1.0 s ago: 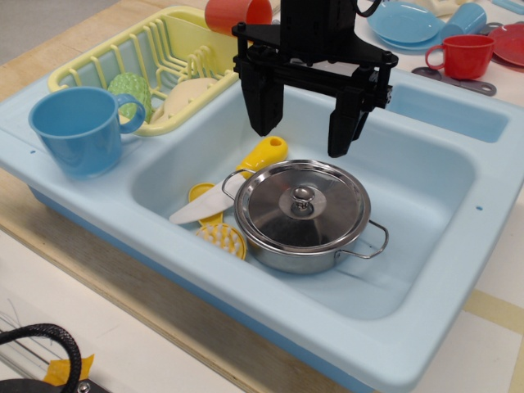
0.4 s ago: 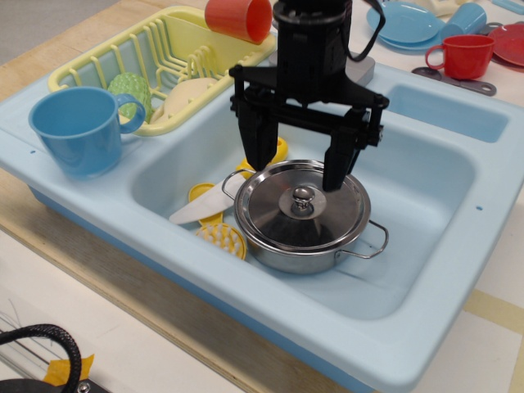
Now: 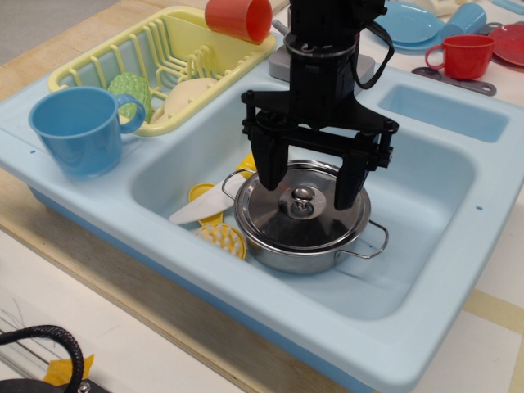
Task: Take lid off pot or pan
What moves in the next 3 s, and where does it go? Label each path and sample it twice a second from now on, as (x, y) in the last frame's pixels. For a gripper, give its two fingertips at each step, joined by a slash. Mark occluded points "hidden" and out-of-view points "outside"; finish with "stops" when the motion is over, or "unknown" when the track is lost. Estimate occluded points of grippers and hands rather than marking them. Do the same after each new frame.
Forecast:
round steel lid with knob: (303, 206) (303, 206) (313, 208) (332, 184) (352, 160) (407, 128) (443, 111)
black robot gripper: (273, 189)/(342, 209) (282, 201)/(344, 219) (299, 214)/(321, 217) (317, 188)/(341, 193) (336, 162)/(361, 169) (391, 131)/(414, 136) (427, 113)/(449, 118)

